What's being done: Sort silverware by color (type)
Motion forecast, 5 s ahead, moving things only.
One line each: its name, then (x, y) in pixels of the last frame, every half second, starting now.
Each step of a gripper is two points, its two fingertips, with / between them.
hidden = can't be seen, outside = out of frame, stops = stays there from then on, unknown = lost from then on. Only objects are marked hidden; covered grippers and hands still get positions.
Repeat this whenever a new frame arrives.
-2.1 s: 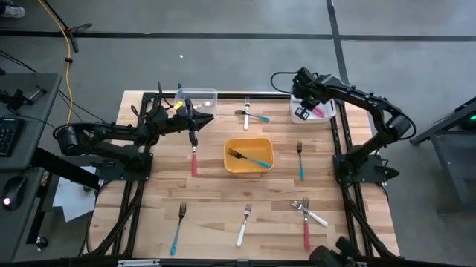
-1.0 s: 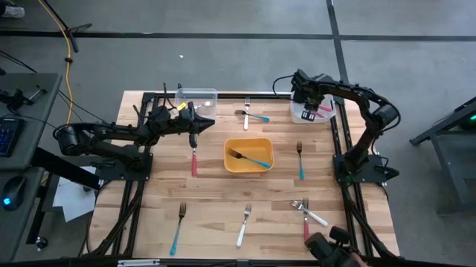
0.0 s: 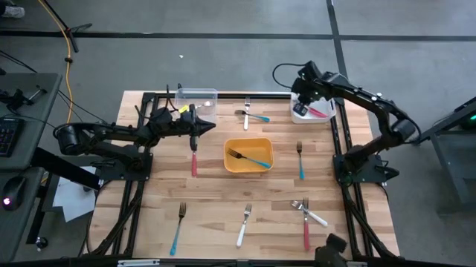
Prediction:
blue-handled fork: (252, 116) (252, 116) (252, 116) (252, 116) (252, 116) (256, 114) (257, 122) (248, 152) (249, 154) stops
robot's right gripper: (299, 99)/(299, 99) (265, 106)/(266, 104) (256, 113)/(258, 108) (255, 119)/(257, 115) (257, 120)/(258, 118) (259, 115)/(259, 114) (258, 124)/(259, 123) (253, 154)/(253, 153) (254, 156)/(254, 156) (259, 161)/(261, 155) (287, 194)/(288, 189)

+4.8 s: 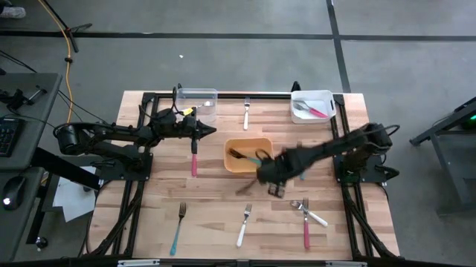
robot's left gripper: (216, 130)/(216, 130) (217, 134)/(217, 134) (219, 138)/(219, 138) (218, 138)/(218, 138) (218, 138)/(218, 138) (218, 140)/(218, 140) (219, 142)/(219, 142) (219, 144)/(219, 144) (219, 144)/(219, 144) (219, 144)/(219, 144) (221, 148)/(221, 149)
robot's right gripper: (278, 179)/(280, 173) (302, 207)/(303, 204) (304, 210)/(308, 204) (304, 208)/(307, 203) (302, 211)/(306, 203) (304, 207)/(305, 205) (297, 202)/(297, 202) (301, 209)/(304, 203) (302, 207)/(303, 204) (291, 202)/(291, 202) (250, 182)/(250, 182)

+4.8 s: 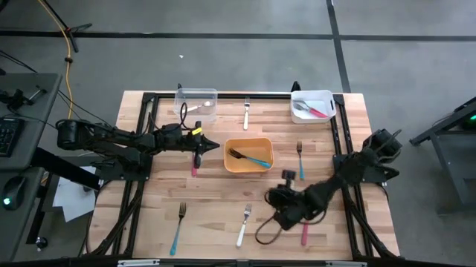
white-handled fork: hidden (230, 171) (226, 169) (223, 168) (222, 168) (221, 149) hidden (191, 111) (192, 111) (195, 111) (196, 111)
robot's left gripper: (220, 146)/(220, 146) (221, 152)/(221, 156) (221, 161)/(220, 168) (231, 165)/(230, 173) (232, 166)/(232, 167) (224, 146)/(225, 147) (205, 117)/(206, 118) (193, 104)/(194, 104) (190, 108)/(191, 108) (189, 107)/(190, 110) (193, 102)/(193, 102)
robot's right gripper: (269, 188)/(269, 188) (229, 173)/(229, 173) (221, 167)/(221, 166) (220, 166)/(220, 166) (220, 165)/(220, 164) (234, 151)/(236, 144) (244, 134)/(244, 134) (258, 119)/(258, 119) (265, 118)/(265, 118) stops

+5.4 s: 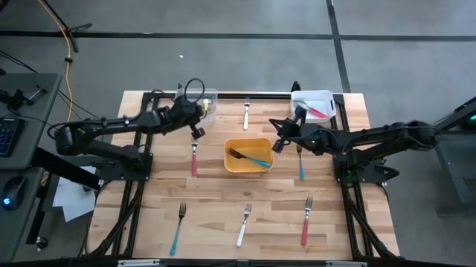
robot's left gripper: (202, 113)/(202, 113) (212, 123)/(212, 123) (218, 126)/(218, 126) (218, 123)/(218, 123) (218, 124)/(218, 124) (218, 125)/(218, 125) (217, 121)/(217, 121) stops
robot's right gripper: (269, 119)/(269, 119) (275, 112)/(276, 111) (276, 127)/(280, 123) (297, 139)/(302, 137) (302, 152)/(307, 150) (299, 155)/(303, 154) (295, 153)/(300, 152) (297, 155)/(300, 154) (293, 154)/(299, 154) (295, 158)/(298, 158) (294, 155)/(295, 154)

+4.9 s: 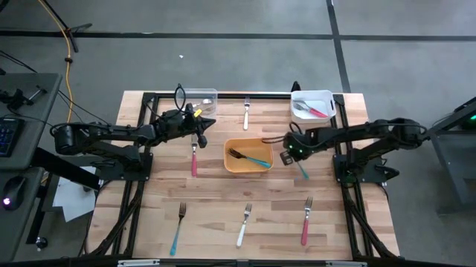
blue-handled fork: (297, 161) (280, 142) (269, 148) (257, 154) (251, 157) stops
robot's left gripper: (216, 121)/(216, 121) (216, 121)/(216, 121) (215, 121)/(215, 121) (215, 121)/(215, 121) (215, 121)/(215, 121) (214, 121)/(214, 121) (211, 123)/(211, 123) (194, 134)/(195, 134) (192, 142)/(196, 144) (190, 146)/(196, 148) (191, 152)/(197, 154)
robot's right gripper: (293, 157)/(294, 156) (274, 135)/(274, 135) (244, 145)/(244, 145) (244, 152)/(245, 151) (246, 147)/(247, 144) (252, 125)/(252, 125) (267, 112)/(267, 111) stops

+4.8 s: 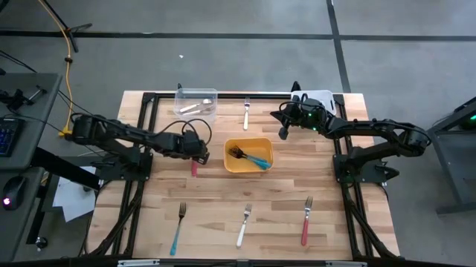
pink-handled fork: (194, 155) (194, 155) (194, 154) (204, 140) (215, 126) (220, 119) (221, 119) (222, 118) (224, 118) (233, 115) (257, 108)
robot's left gripper: (192, 150)/(198, 153) (193, 152)/(196, 154) (195, 151)/(196, 152) (208, 140)/(209, 141) (218, 127)/(219, 127) (221, 115)/(222, 116) (222, 115)/(222, 116) (222, 116)/(222, 117) (223, 117)/(223, 120) (223, 119)/(224, 123) (223, 122)/(225, 126)
robot's right gripper: (270, 113)/(270, 113) (270, 113)/(270, 113) (270, 113)/(270, 113) (268, 118)/(268, 118) (254, 127)/(255, 123) (230, 128)/(230, 121) (220, 130)/(219, 122) (218, 128)/(218, 123) (218, 127)/(218, 125) (226, 120)/(226, 118) (279, 110)/(280, 109)

